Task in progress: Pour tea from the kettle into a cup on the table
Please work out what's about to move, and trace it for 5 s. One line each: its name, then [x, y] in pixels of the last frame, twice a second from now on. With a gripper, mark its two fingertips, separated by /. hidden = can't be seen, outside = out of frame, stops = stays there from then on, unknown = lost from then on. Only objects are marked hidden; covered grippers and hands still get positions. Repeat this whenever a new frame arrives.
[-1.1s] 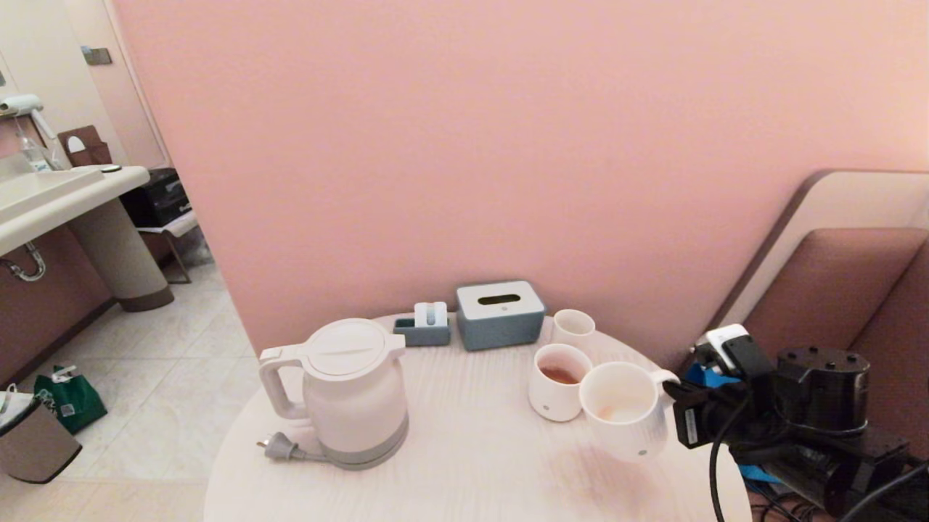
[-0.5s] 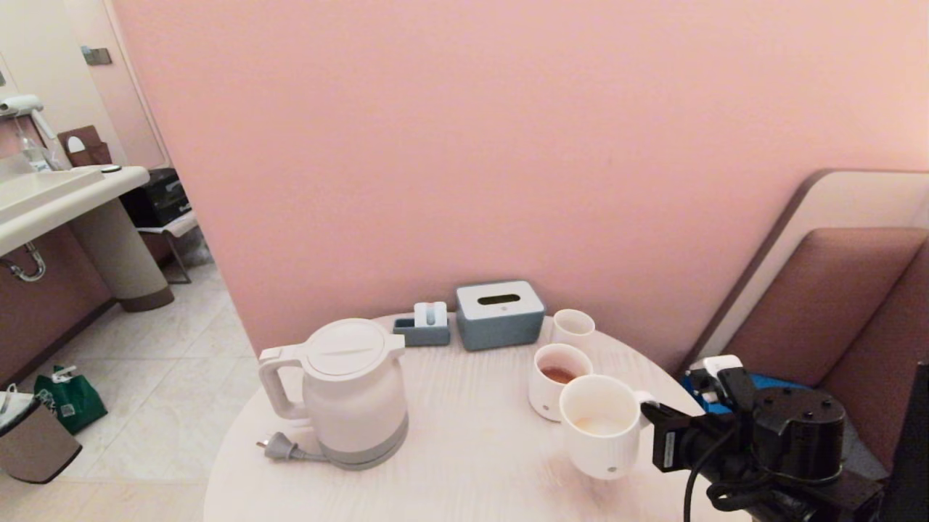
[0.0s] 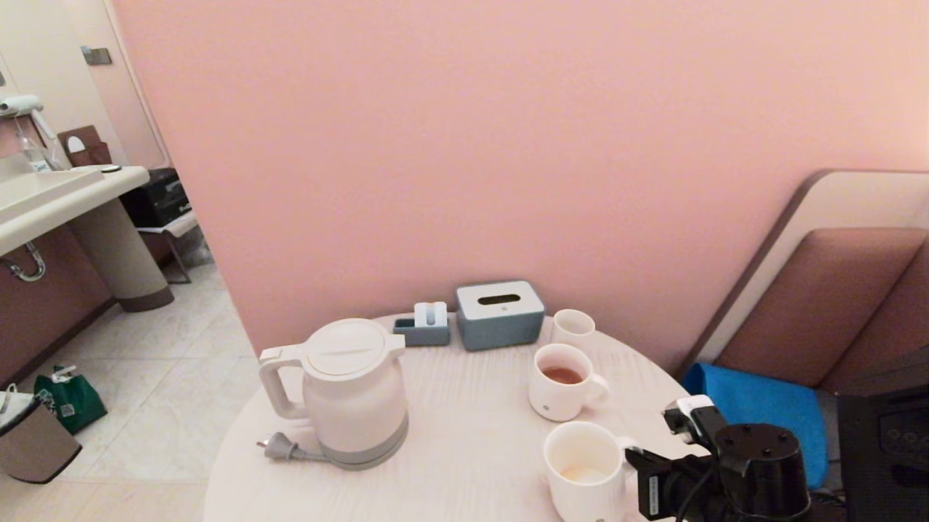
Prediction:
robot's right gripper: [632, 444]/[634, 444] [625, 447]/[627, 447] [631, 449]/[633, 449] [629, 452]/[643, 448] [621, 467]/[666, 454] [622, 454]/[682, 439] [639, 462]/[707, 444] [703, 396]/[794, 384] outside [892, 378]/outside outside

